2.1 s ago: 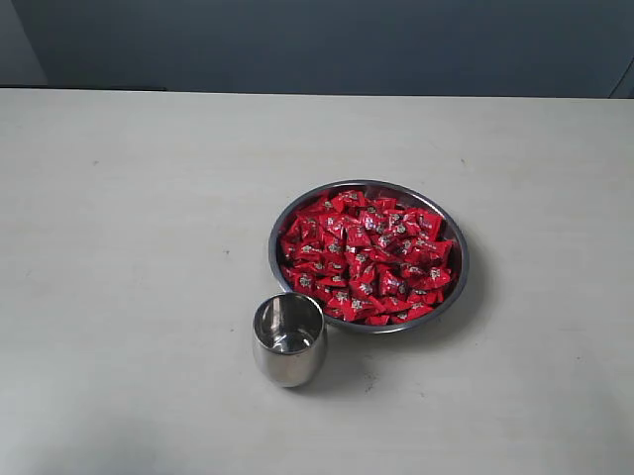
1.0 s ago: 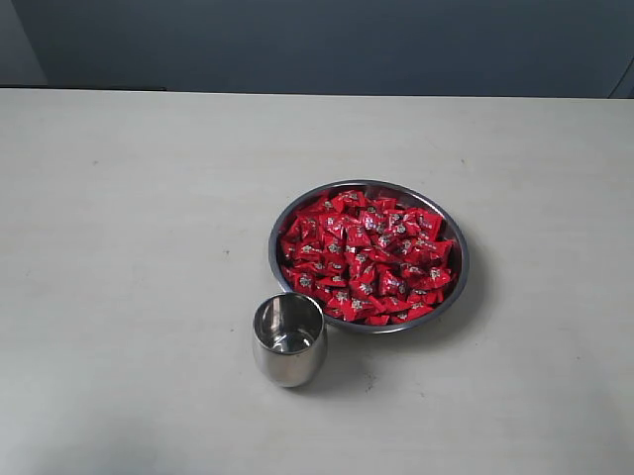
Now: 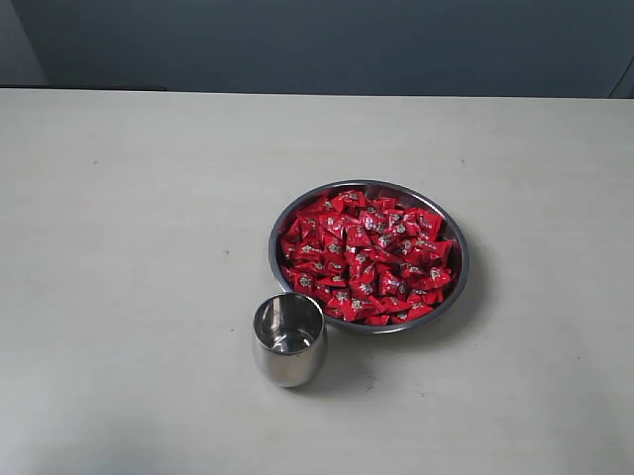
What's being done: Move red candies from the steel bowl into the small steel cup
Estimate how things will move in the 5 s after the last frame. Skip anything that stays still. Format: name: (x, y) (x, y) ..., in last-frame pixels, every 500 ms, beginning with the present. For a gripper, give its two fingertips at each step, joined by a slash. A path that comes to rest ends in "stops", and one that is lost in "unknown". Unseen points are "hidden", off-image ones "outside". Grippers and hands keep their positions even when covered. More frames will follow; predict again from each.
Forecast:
robot's right gripper: outside outside outside (531, 17)/(532, 17) (436, 186)/(436, 186) (356, 237)/(375, 225) (353, 237)/(373, 224) (359, 263)/(378, 247) (361, 270)/(379, 254) (361, 273)/(379, 258) (360, 262)/(374, 251)

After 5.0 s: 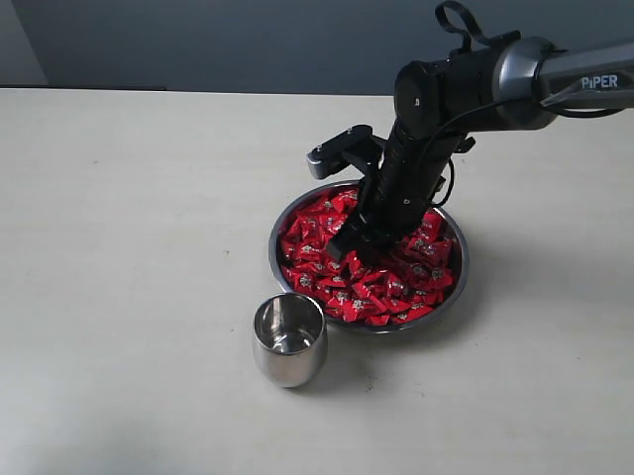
red wrapped candy: (357, 263) (357, 265) (357, 266) (357, 264) (357, 262) (354, 235) hidden hidden hidden (287, 345) (287, 345)
robot's right gripper: (360, 262)/(374, 251) (364, 267)/(377, 258) (362, 274)/(384, 257) (367, 276)/(386, 262) (372, 274)/(383, 265) (365, 240)/(377, 232) (309, 245)/(323, 236) (274, 297)/(287, 282) (270, 317)/(283, 302) (262, 325)/(288, 297) (315, 212)/(316, 210)

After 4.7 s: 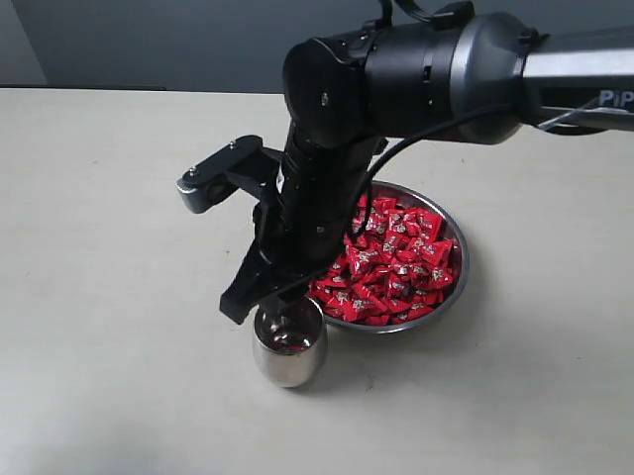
red wrapped candy: (356, 235) (356, 235) (356, 235) (356, 235) (356, 235) (356, 235) (355, 236) (357, 239) (361, 242) (354, 244) (327, 267)
robot's right gripper: (263, 316)/(288, 288) (371, 161)/(371, 160) (379, 162)/(379, 162) (356, 186)/(357, 186) (357, 185)/(358, 184) (336, 212)/(367, 207) (331, 231)/(360, 227) (337, 235)/(366, 231) (345, 246)/(364, 243) (348, 208)/(366, 204) (329, 194)/(349, 188)

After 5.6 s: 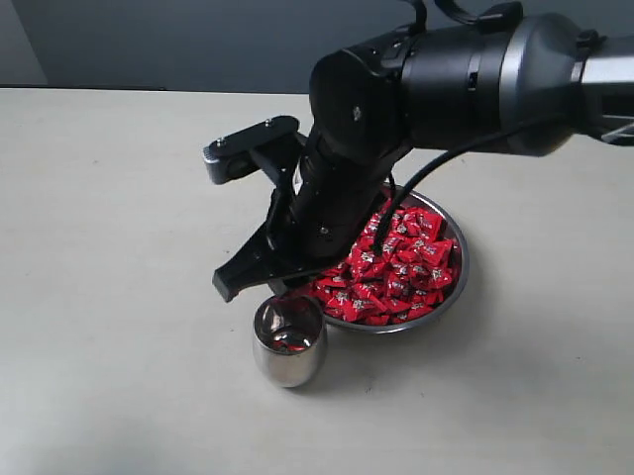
red wrapped candy: (294, 294) (294, 309) (290, 343) stops
robot's right gripper: (272, 290)/(292, 277) (266, 310)/(285, 297) (263, 330)/(299, 305) (277, 256)/(312, 230) (393, 214)/(429, 192) (392, 277)/(422, 254) (393, 268)/(423, 245) (396, 278)/(425, 254) (400, 275)/(425, 254) stops

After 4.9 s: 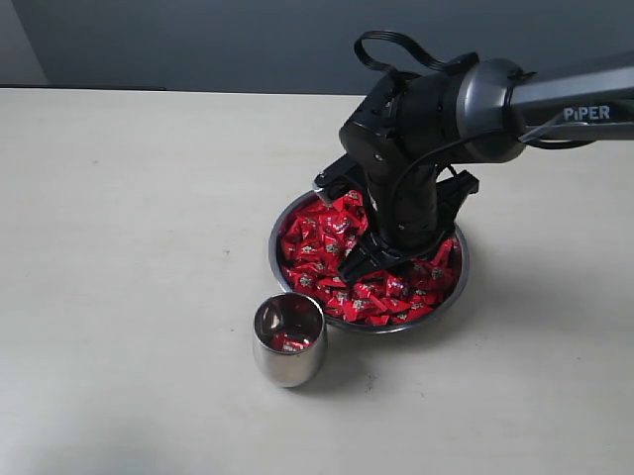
red wrapped candy: (412, 270) (410, 272) (408, 275) (405, 272) (401, 265) hidden (288, 294) (295, 322) (299, 340) stops
robot's right gripper: (402, 278)/(427, 257) (401, 279)/(426, 259) (404, 284)/(427, 265) (417, 275)/(418, 275) (416, 243)/(417, 243) (364, 232)/(364, 232) (282, 268)/(282, 268) (281, 306)/(289, 300) (280, 279)/(307, 258) (354, 199)/(382, 176) (363, 195)/(388, 176)

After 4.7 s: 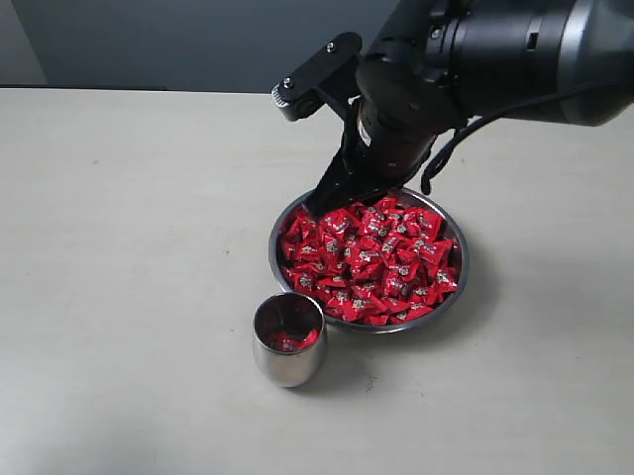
red wrapped candy: (375, 225) (375, 225) (375, 225) (375, 225) (375, 225) (375, 225) (375, 225) (377, 227) (378, 230) (377, 222) (372, 197)
robot's right gripper: (357, 191)/(382, 169) (371, 203)/(397, 187) (361, 199)/(377, 193) (368, 207)/(398, 196) (362, 220)/(388, 208) (356, 217)/(381, 205) (362, 226)/(387, 213) (362, 226)/(387, 213) (364, 236)/(388, 224) (375, 228)/(377, 228) (373, 182)/(374, 182)

